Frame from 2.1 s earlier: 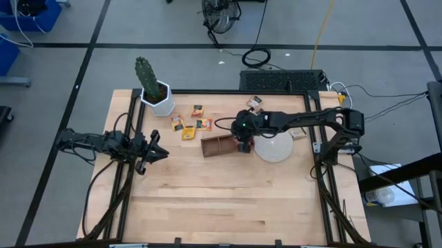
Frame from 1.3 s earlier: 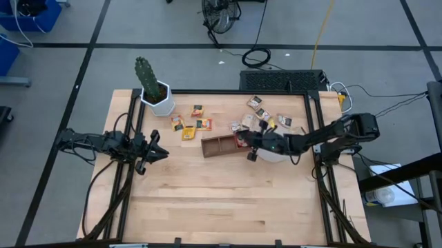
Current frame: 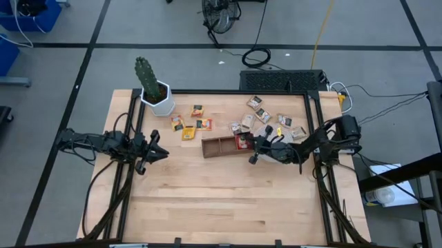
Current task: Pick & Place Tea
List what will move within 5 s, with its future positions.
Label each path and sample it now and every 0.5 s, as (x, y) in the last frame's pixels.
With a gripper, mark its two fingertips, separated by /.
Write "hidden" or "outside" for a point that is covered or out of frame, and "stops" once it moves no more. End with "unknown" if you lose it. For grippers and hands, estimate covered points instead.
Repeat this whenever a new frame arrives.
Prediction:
robot's right gripper: (244, 137)/(244, 137) (245, 139)/(245, 139) (244, 139)/(246, 135) (240, 145)/(240, 145) (245, 148)/(245, 148) (244, 143)/(244, 143) (244, 145)/(244, 145) (244, 149)/(244, 149) (244, 150)/(244, 150) (247, 145)/(247, 145) (265, 134)/(265, 134)

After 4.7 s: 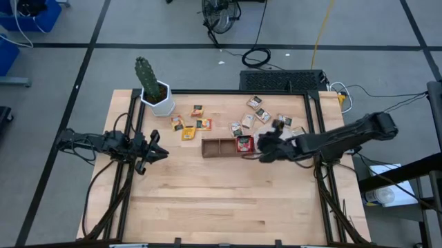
robot's right gripper: (259, 134)/(259, 134) (268, 134)/(268, 134) (284, 110)/(286, 108) (283, 98)/(287, 96) (246, 138)/(246, 134) (290, 117)/(293, 114) (295, 136)/(298, 133) (294, 134)/(302, 129) (298, 141)/(305, 137) (301, 139)/(302, 139) (286, 130)/(286, 130)

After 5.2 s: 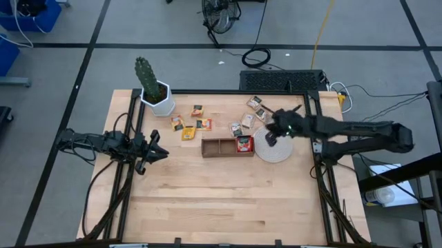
beige tea bag: hidden (242, 141) (243, 153) (242, 151) (244, 155) (244, 160) (245, 165) stops
robot's left gripper: (169, 154)/(168, 156) (169, 154)/(168, 156) (166, 149)/(165, 152) (165, 145)/(164, 148) (170, 135)/(170, 137) (176, 129)/(177, 131) (225, 148)/(220, 162) (245, 156)/(240, 168) (247, 163)/(240, 175) (248, 162)/(242, 174) (245, 165)/(244, 168)
robot's right gripper: (266, 127)/(266, 127) (247, 147)/(247, 147) (244, 159)/(244, 159) (244, 157)/(244, 157) (246, 162)/(246, 162) (247, 164)/(247, 164) (249, 169)/(249, 169) (251, 174)/(251, 174) stops

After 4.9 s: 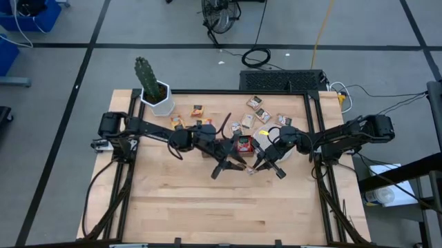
beige tea bag: (248, 169) (243, 160) hidden hidden hidden hidden hidden hidden (226, 145) hidden hidden
robot's left gripper: (246, 165)/(244, 170) (239, 158)/(239, 158) (223, 134)/(223, 134) (225, 140)/(225, 140) (227, 140)/(227, 140) (228, 140)/(228, 140) (228, 140)/(228, 140) (227, 137)/(227, 139) (227, 131)/(228, 138) (227, 134)/(228, 143) (227, 145)/(227, 145)
robot's right gripper: (250, 172)/(250, 172) (246, 167)/(246, 167) (241, 136)/(241, 135) (246, 127)/(246, 127) stops

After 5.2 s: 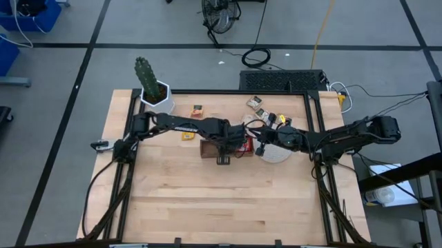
wooden compartment box: (227, 147) (226, 145) (226, 143) (226, 142) (225, 144) (225, 147) (226, 150) (227, 152) (227, 154) stops
red tea bag: (242, 144) (242, 141) (242, 138) (242, 137) (242, 139) (242, 143) (243, 146) (243, 150) (243, 152) (244, 154) (244, 156)
robot's left gripper: (227, 150)/(227, 150) (225, 148)/(225, 148) (224, 142)/(224, 142) (224, 139)/(224, 139) (225, 143)/(225, 143) (225, 148)/(225, 148) (225, 150)/(225, 150) (227, 149)/(227, 156) (229, 150)/(229, 157) (230, 153)/(229, 161) (228, 158)/(227, 160)

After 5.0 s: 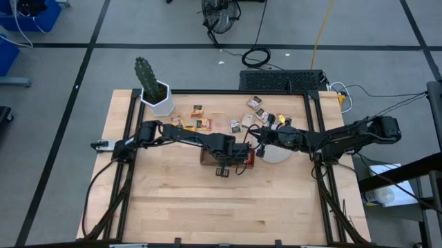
robot's left gripper: (228, 158)/(227, 160) (228, 160)/(228, 160) (228, 159)/(228, 159) (226, 158)/(226, 158) (227, 150)/(227, 150) (213, 139)/(212, 139) (210, 135)/(210, 136) stops
robot's right gripper: (247, 131)/(247, 131) (247, 131)/(247, 131) (247, 131)/(247, 131) (248, 132)/(248, 132) (262, 130)/(262, 130) (268, 121)/(268, 121) (279, 116)/(282, 114) (278, 117)/(285, 112) (296, 120)/(302, 114) (289, 129)/(292, 126) (280, 109)/(280, 109)

